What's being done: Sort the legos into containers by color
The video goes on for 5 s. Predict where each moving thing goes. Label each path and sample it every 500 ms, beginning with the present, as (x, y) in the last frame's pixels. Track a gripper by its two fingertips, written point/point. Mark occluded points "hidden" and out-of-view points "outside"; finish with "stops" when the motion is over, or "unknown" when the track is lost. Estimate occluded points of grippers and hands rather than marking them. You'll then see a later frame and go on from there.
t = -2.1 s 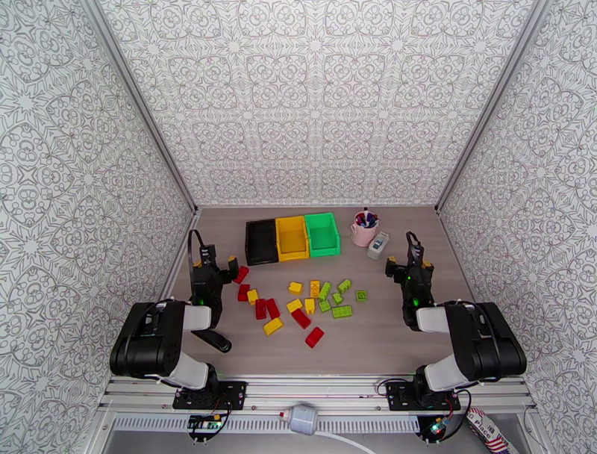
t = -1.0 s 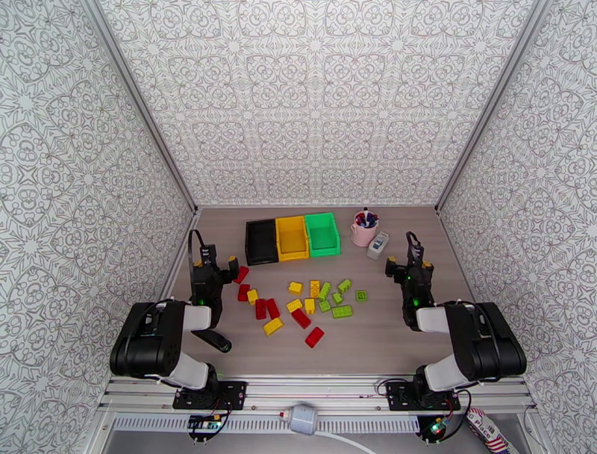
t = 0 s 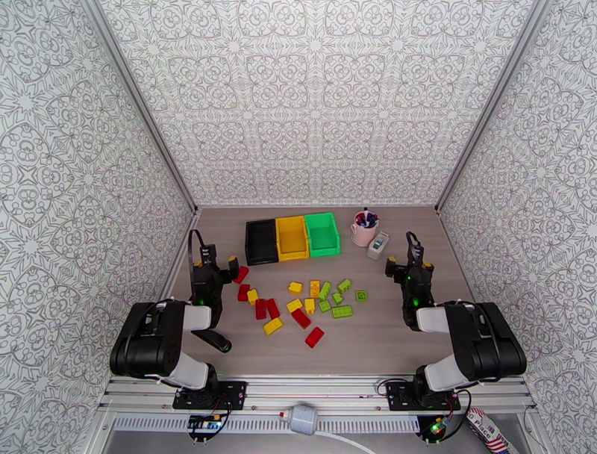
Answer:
green square brick: (361, 295) (361, 295) (361, 295) (361, 295) (361, 295) (361, 295) (361, 295) (361, 295) (361, 296) (359, 289) (348, 266)
left gripper: (197, 264)/(232, 259) (197, 264)/(232, 259) (197, 264)/(232, 259) (197, 264)/(232, 259) (194, 260)/(231, 253) (200, 266)/(236, 259) (229, 291)/(258, 286) (258, 300)/(284, 291) (273, 298)/(297, 287) (269, 288)/(293, 277) (266, 277)/(289, 264)
right gripper: (391, 259)/(427, 264) (391, 259)/(427, 264) (391, 259)/(427, 264) (391, 259)/(427, 264) (396, 252)/(434, 259) (397, 257)/(433, 266) (374, 283)/(404, 292) (355, 293)/(381, 298) (352, 297)/(373, 300) (352, 288)/(366, 291) (342, 263)/(355, 268)

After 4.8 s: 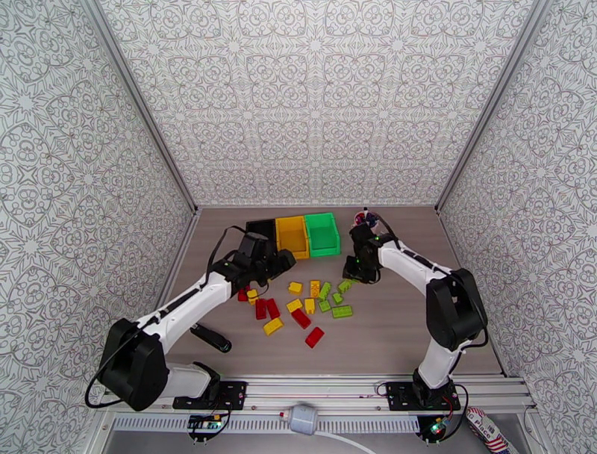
green square brick: (355, 278) (337, 247) (325, 229) stops
green narrow brick: (344, 285) (344, 285) (344, 285) (344, 285) (344, 285) (344, 285) (345, 286) (341, 279) (331, 259) (320, 239) (316, 231)
left gripper: (266, 279)/(289, 266) (266, 274)/(289, 261) (264, 273)/(287, 260) (263, 283)/(287, 271) (271, 298)/(296, 287) (275, 306)/(300, 296) (268, 302)/(293, 292) (267, 292)/(291, 282) (275, 276)/(297, 264) (283, 259)/(302, 246) (284, 263)/(303, 251)
right gripper: (349, 277)/(362, 280) (332, 243)/(345, 250) (324, 226)/(340, 236) (331, 239)/(351, 250) (339, 265)/(357, 275) (341, 281)/(359, 291) (340, 282)/(354, 291) (337, 274)/(349, 283) (330, 250)/(343, 260) (323, 226)/(336, 238) (322, 233)/(338, 243)

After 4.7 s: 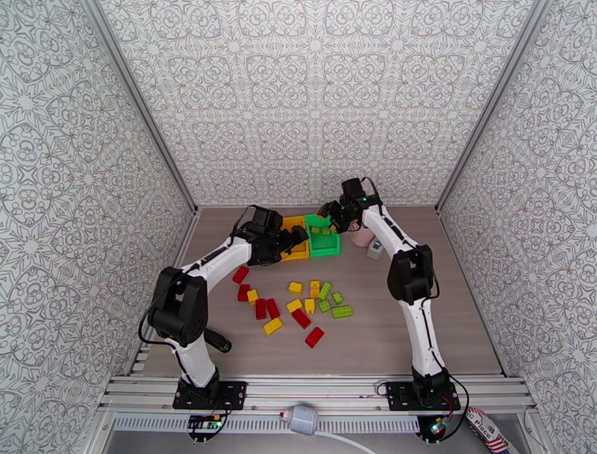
small green brick: (338, 298) (338, 298) (338, 298) (338, 298) (338, 298) (339, 298) (336, 281) (330, 252) (320, 236) (324, 240) hidden
left gripper: (286, 252)/(304, 239) (282, 270)/(302, 259) (277, 287)/(300, 278) (272, 305)/(298, 298) (272, 305)/(297, 299) (278, 302)/(303, 295) (283, 288)/(307, 280) (285, 267)/(310, 259) (286, 263)/(312, 256) (290, 268)/(314, 263) (309, 281)/(333, 282)
right gripper: (320, 217)/(334, 229) (324, 244)/(340, 253) (327, 272)/(347, 276) (331, 299)/(354, 300) (330, 298)/(350, 299) (332, 297)/(347, 298) (331, 279)/(342, 281) (326, 249)/(336, 254) (319, 227)/(332, 235) (324, 231)/(341, 242) (354, 278)/(372, 290)

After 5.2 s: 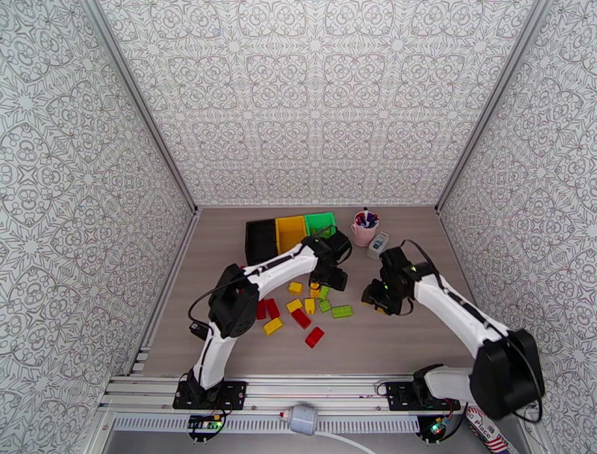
long green brick: (325, 291) (325, 291) (325, 291) (325, 291) (321, 264) (315, 230) (318, 230) (321, 235) stops
left gripper: (315, 285)/(340, 289) (317, 284)/(340, 289) (318, 284)/(336, 289) (319, 285)/(332, 289) (315, 260)/(326, 261) (309, 228)/(319, 226) (305, 222)/(321, 215) (299, 233)/(321, 225) (282, 273)/(308, 268) (268, 297)/(294, 291) (264, 299)/(289, 292)
right gripper: (364, 300)/(382, 311) (368, 307)/(385, 318) (367, 306)/(384, 317) (365, 305)/(382, 316) (358, 294)/(375, 306) (349, 282)/(366, 294) (345, 284)/(365, 296) (340, 298)/(363, 309) (333, 313)/(358, 324) (325, 308)/(349, 319) (323, 301)/(345, 310)

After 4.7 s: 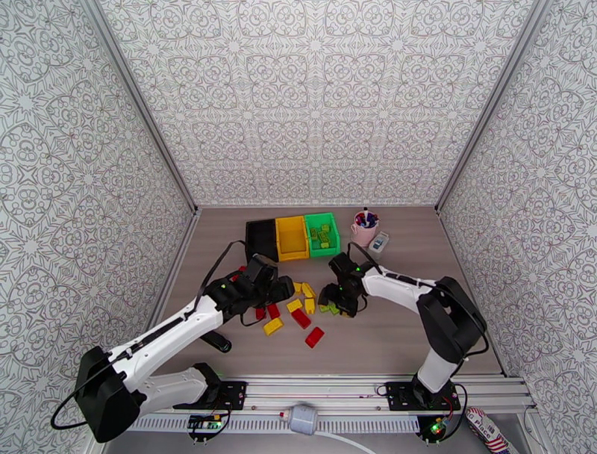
green eight-stud brick: (339, 307) (337, 303) (336, 298) (334, 293) (339, 288) (340, 244) (316, 237) stops
left gripper: (265, 300)/(290, 292) (263, 299)/(289, 292) (262, 299)/(287, 291) (260, 298)/(285, 291) (271, 292)/(297, 285) (298, 274)/(323, 266) (286, 263)/(311, 253) (274, 277)/(298, 266) (268, 291)/(292, 281) (266, 301)/(290, 292) (265, 299)/(289, 291)
right gripper: (322, 304)/(345, 314) (324, 299)/(344, 307) (326, 295)/(343, 301) (327, 291)/(342, 294) (332, 285)/(346, 289) (335, 239)/(346, 246) (320, 218)/(336, 230) (330, 240)/(349, 250) (328, 291)/(354, 295) (318, 309)/(343, 308) (320, 305)/(337, 304)

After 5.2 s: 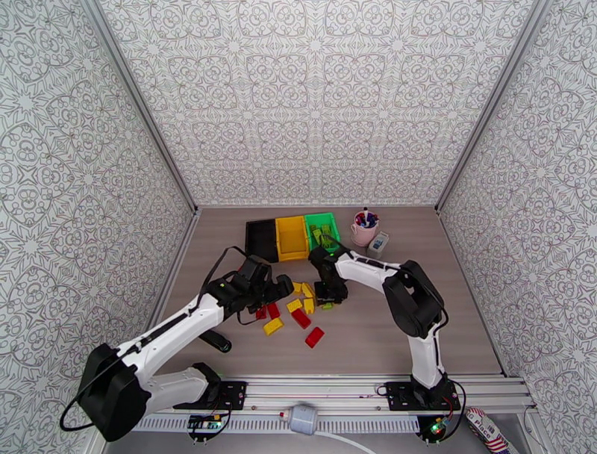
green square brick: (327, 304) (326, 275) (324, 246) (324, 240) stops
red rectangular brick: (260, 309) (260, 309) (260, 309) (260, 309) (260, 309) hidden (260, 309) (261, 309) (265, 298) (278, 268) (291, 240)
left gripper: (265, 299)/(289, 291) (273, 281)/(296, 271) (280, 263)/(303, 252) (268, 282)/(292, 275) (251, 309)/(276, 305) (243, 317)/(267, 315) (249, 316)/(267, 313) (253, 313)/(267, 310) (259, 301)/(272, 298) (271, 271)/(284, 267) (283, 240)/(296, 234)
right gripper: (321, 303)/(334, 303) (323, 269)/(336, 274) (324, 236)/(339, 246) (327, 257)/(346, 266) (315, 303)/(339, 306) (312, 309)/(336, 311) (312, 309)/(337, 311) (314, 310)/(338, 312) (307, 302)/(330, 307) (307, 287)/(327, 295) (315, 275)/(333, 287)

